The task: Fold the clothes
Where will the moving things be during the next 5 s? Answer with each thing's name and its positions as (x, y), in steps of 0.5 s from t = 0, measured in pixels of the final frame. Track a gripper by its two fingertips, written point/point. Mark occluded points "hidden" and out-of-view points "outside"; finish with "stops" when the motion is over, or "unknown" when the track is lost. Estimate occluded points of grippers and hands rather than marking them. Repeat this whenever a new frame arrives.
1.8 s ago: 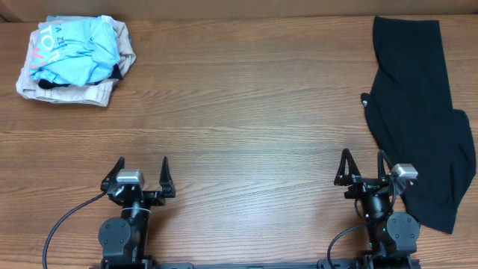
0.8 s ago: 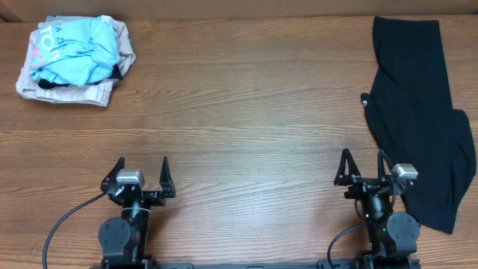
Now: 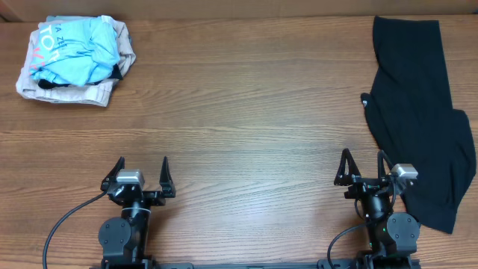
black shirt: (420, 123) (420, 123) (420, 123) (420, 123) (420, 123) (420, 123) (420, 123) (420, 123) (420, 123) (419, 123) (383, 128)
robot's left gripper: (125, 158)/(165, 157) (125, 158)/(165, 157) (131, 150)/(172, 155) (118, 143)/(163, 148) (109, 114)/(157, 116) (117, 104)/(161, 105) (134, 109)/(171, 108) (136, 108)/(172, 107) (136, 108)/(172, 107) (135, 108)/(169, 107) (120, 87)/(158, 86)
robot's right gripper: (346, 150)/(380, 152) (346, 150)/(380, 152) (351, 146)/(386, 147) (358, 145)/(399, 144) (369, 122)/(415, 123) (354, 66)/(397, 72) (366, 80)/(394, 88) (359, 101)/(377, 106) (365, 104)/(374, 106) (368, 106)/(368, 106) (325, 92)/(325, 92)

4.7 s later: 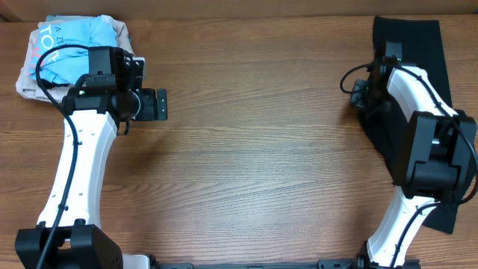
black shirt: (418, 123) (359, 132) (300, 140) (276, 143) (276, 143) (276, 144) (275, 144) (252, 150) (234, 154) (234, 154) (241, 152)
robot's left gripper: (128, 106)/(165, 104) (113, 79)/(154, 78) (90, 85)/(132, 81) (132, 74)/(172, 79) (201, 78)/(232, 94) (218, 90)/(244, 109) (203, 100)/(231, 114) (139, 134)/(173, 138) (124, 152)/(160, 150) (112, 87)/(151, 82) (117, 64)/(158, 61)
robot's right gripper: (359, 107)/(359, 107) (275, 92)/(275, 92) (209, 156)/(216, 152) (314, 82)/(338, 87) (346, 116)/(366, 126) (343, 125)/(363, 135) (343, 124)/(363, 134) (343, 117)/(363, 127) (328, 123)/(348, 130) (314, 142)/(333, 149) (327, 141)/(327, 141)

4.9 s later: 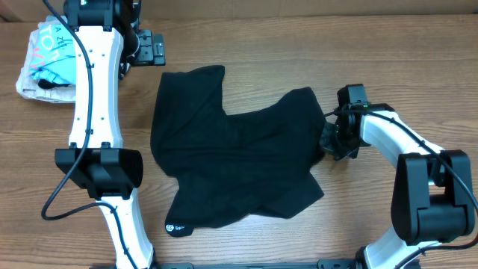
black shirt: (234, 154) (270, 142) (299, 133) (299, 133) (296, 133) (292, 134) (288, 134) (272, 132) (259, 131) (253, 130) (250, 125)
robot's left gripper: (117, 64)/(157, 61) (118, 63)/(159, 59) (149, 68)/(186, 69) (163, 87)/(193, 89) (176, 89)/(199, 90) (184, 103)/(186, 103) (148, 124)/(149, 124) (142, 111)/(142, 111) (124, 80)/(124, 80) (131, 72)/(131, 72) (132, 72)/(132, 72)
robot's right gripper: (326, 149)/(326, 150) (382, 107)/(383, 108) (381, 79)/(402, 98) (349, 84)/(372, 100) (345, 85)/(368, 100) (347, 85)/(371, 100) (346, 97)/(369, 112) (325, 127)/(347, 137) (308, 161)/(331, 171) (299, 176)/(316, 182) (317, 164)/(317, 164)

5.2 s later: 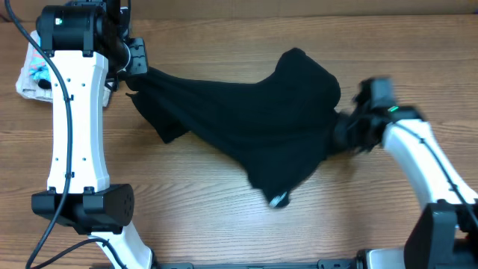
black shirt: (252, 117) (268, 104) (275, 99) (273, 99) (273, 99) (266, 85) (259, 70) (249, 97) (254, 67) (268, 21) (268, 42)
robot's left gripper: (132, 72)/(132, 72) (177, 70)/(177, 70) (188, 77)/(188, 77) (174, 76)/(174, 76) (173, 76)/(174, 76) (161, 71)/(161, 71) (103, 21)/(103, 21) (43, 23)/(43, 23) outside outside (142, 44)/(142, 44)
robot's right gripper: (339, 132)/(339, 132) (367, 100)/(374, 105) (316, 121)/(332, 125) (296, 141)/(311, 144) (297, 136)/(311, 139) (320, 135)/(320, 135) (423, 62)/(423, 63) (464, 72)/(465, 72) outside outside (375, 62)/(376, 62)

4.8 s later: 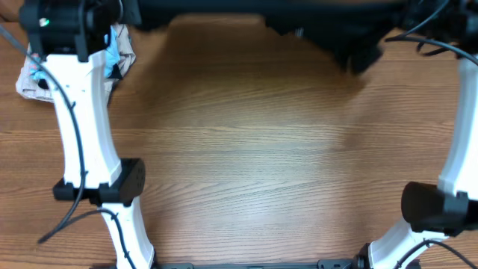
black shirt: (275, 21) (258, 75) (257, 95) (257, 110) (257, 100) stops
robot's left gripper: (121, 8)/(121, 8) (157, 77)/(157, 77) (142, 127)/(143, 127) (148, 170)/(148, 170) (145, 128)/(145, 127) (146, 110)/(147, 110) (135, 122)/(167, 110) (123, 116)/(161, 102) (123, 109)/(162, 97) (123, 111)/(162, 100) (122, 125)/(162, 117)
robot's right gripper: (402, 18)/(402, 18) (362, 98)/(362, 98) (356, 152)/(357, 152) (348, 171)/(348, 171) (351, 124)/(351, 124) (334, 114)/(334, 114) (323, 110)/(345, 118) (331, 121)/(356, 130) (336, 126)/(347, 130) (350, 153)/(360, 158) (373, 173)/(384, 182)

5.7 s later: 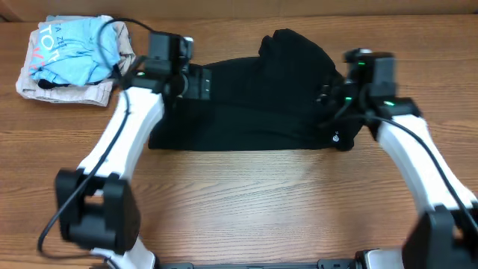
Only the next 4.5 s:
black shirt: (257, 101) (257, 101) (258, 105) (258, 131) (257, 141) (256, 144) (254, 147) stops
robot's left gripper: (172, 80)/(207, 82) (180, 91)/(212, 93) (176, 108)/(207, 111) (166, 143)/(199, 142) (160, 146)/(194, 146) (133, 119)/(168, 113) (120, 109)/(148, 99) (130, 124)/(153, 116) (136, 117)/(152, 112) (156, 111)/(156, 111)
robot's right gripper: (315, 88)/(339, 90) (305, 110)/(329, 112) (308, 128)/(334, 131) (314, 151)/(341, 156) (313, 155)/(342, 161) (312, 112)/(343, 116) (310, 99)/(339, 101) (311, 97)/(338, 100) (311, 88)/(336, 91) (312, 84)/(334, 87)

